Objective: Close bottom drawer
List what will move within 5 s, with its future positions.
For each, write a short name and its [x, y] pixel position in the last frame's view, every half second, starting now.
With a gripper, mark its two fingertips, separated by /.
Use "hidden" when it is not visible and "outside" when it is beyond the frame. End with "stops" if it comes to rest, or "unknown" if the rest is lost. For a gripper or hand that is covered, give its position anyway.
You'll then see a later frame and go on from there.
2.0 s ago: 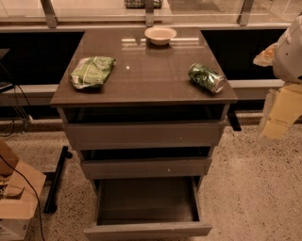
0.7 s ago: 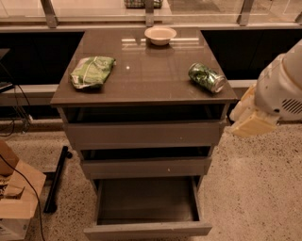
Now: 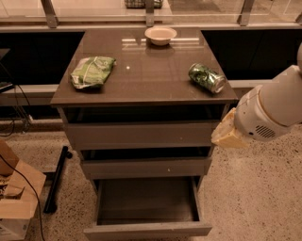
robot gripper with yellow fingers: [212, 142]/[212, 137] [207, 148]/[207, 143] [199, 165]/[199, 161] [192, 183]/[193, 179] [188, 195]/[188, 192] [189, 199]/[189, 195] [193, 205]/[193, 201] [190, 211]/[190, 207] [187, 211]/[187, 208] [184, 213]/[184, 209] [183, 214]/[183, 211]

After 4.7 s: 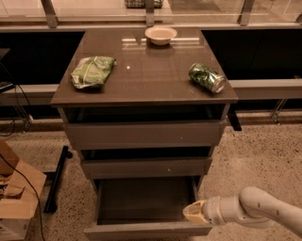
grey bottom drawer: [148, 209] [148, 209] [148, 209] [148, 209] [148, 209] [148, 209] [148, 208] [148, 205] [148, 201] [148, 196] [148, 192]
robot gripper with yellow fingers: [184, 214]/[184, 210] [183, 215]/[183, 211] [182, 217]/[182, 213] [181, 220]/[181, 216] [181, 223]/[181, 220] [182, 231]/[182, 227] [182, 235]/[182, 231] [181, 234]/[181, 231] [179, 228]/[179, 225] [177, 223]/[177, 220] [175, 217]/[176, 215]

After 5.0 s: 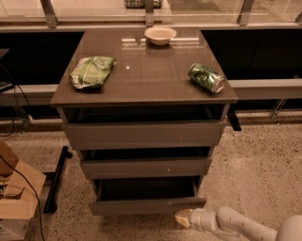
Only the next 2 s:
grey bottom drawer: [148, 192] [148, 192] [148, 190] [147, 187] [147, 184]
robot gripper with yellow fingers: [175, 217]/[176, 215] [172, 211]/[172, 208] [168, 207]/[171, 202] [165, 205]/[170, 197] [161, 203]/[168, 192]

